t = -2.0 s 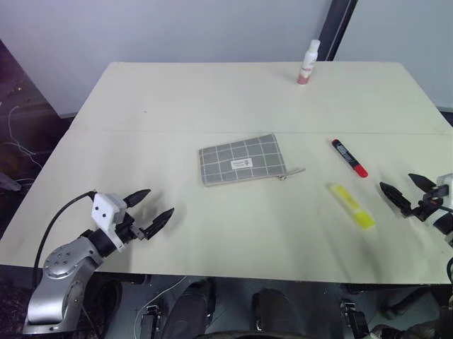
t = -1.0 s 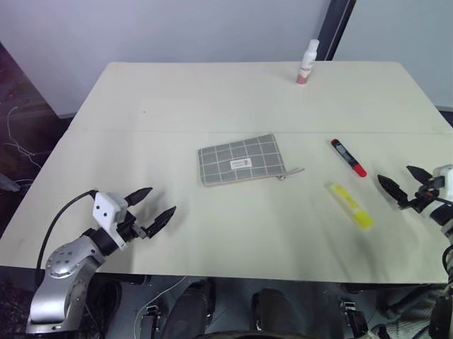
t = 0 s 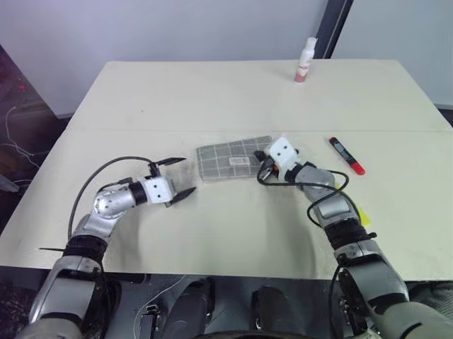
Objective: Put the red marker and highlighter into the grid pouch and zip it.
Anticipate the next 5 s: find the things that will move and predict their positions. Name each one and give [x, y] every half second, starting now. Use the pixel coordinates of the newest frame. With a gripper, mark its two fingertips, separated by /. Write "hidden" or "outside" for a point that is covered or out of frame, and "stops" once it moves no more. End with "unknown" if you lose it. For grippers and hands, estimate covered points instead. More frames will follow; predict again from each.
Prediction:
grey grid pouch: [240, 160] [239, 157] [238, 154] [233, 152] [230, 150] [236, 149] [248, 150] [239, 148] [247, 150] [249, 149] [257, 150]
yellow highlighter: [349, 203] [345, 198] hidden [343, 197] hidden [343, 197] [343, 197] hidden [349, 201] [321, 186] [291, 176]
left gripper: [186, 158]/[196, 187] [200, 150]/[207, 179] [205, 158]/[208, 173] [206, 164]/[206, 171] [204, 162]/[204, 169] [212, 165]/[212, 172] [220, 159]/[220, 166] [214, 160]/[214, 166] [220, 161]/[219, 169] [222, 159]/[222, 166] [230, 159]/[229, 167]
right gripper: [254, 153]/[258, 151] [256, 157]/[260, 155] [260, 162]/[274, 147] [268, 172]/[284, 154] [268, 166]/[273, 160] [235, 167]/[240, 164] [214, 173]/[216, 167] [270, 172]/[292, 153] [333, 196]/[359, 186] [311, 186]/[322, 179] [282, 178]/[291, 170]

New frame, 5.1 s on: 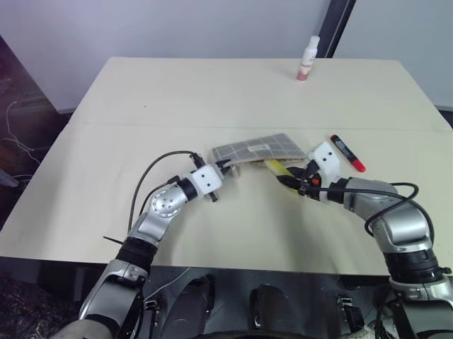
grey grid pouch: [258, 150] [259, 153] [258, 153] [258, 153] [256, 151] [257, 151] [260, 153] [264, 155] [268, 147] [267, 161] [271, 161]
yellow highlighter: [285, 174] [275, 167] [265, 159] [261, 156] [259, 154] [261, 154] [266, 156] [270, 157] [270, 150] hidden [280, 163]
red and black marker: [348, 153] [346, 152] [344, 151] [344, 152] [342, 151] [321, 147] [274, 174] [277, 171] [273, 164] [262, 162] [261, 163]
left gripper: [231, 160]/[231, 167] [234, 158]/[233, 165] [235, 155]/[234, 162] [229, 152]/[229, 159] [226, 151]/[226, 158] [227, 150]/[227, 158] [231, 150]/[231, 158] [236, 156]/[236, 164] [241, 161]/[240, 169] stops
right gripper: [276, 177]/[285, 168] [268, 177]/[276, 159] [258, 181]/[267, 151] [285, 177]/[297, 154] [325, 161]/[337, 149] [321, 156]/[327, 151] [281, 184]/[285, 178] [281, 180]/[285, 173] [262, 163]/[265, 157] [253, 164]/[256, 160] [264, 191]/[270, 162]

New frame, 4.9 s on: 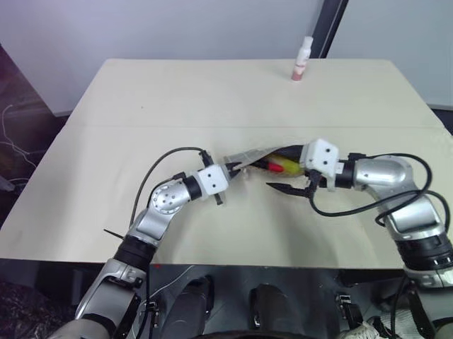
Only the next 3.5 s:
grey grid pouch: [270, 161] [277, 163] [277, 165] [277, 164] [276, 163] [275, 162] [265, 159] [257, 162]
yellow highlighter: [279, 162] [287, 166] [287, 168] [287, 168] hidden [286, 167] hidden hidden
left gripper: [242, 162]/[241, 169] [248, 165]/[246, 174] [249, 167]/[247, 175] [250, 165]/[247, 173] [249, 163]/[246, 172] [247, 162]/[245, 171] [235, 165]/[234, 173] [225, 153]/[234, 171]
right gripper: [265, 183]/[271, 152] [258, 225]/[266, 201] [231, 196]/[246, 179] [239, 185]/[244, 179] [248, 187]/[257, 180] [247, 178]/[258, 171] [286, 176]/[292, 173] [298, 184]/[307, 172]

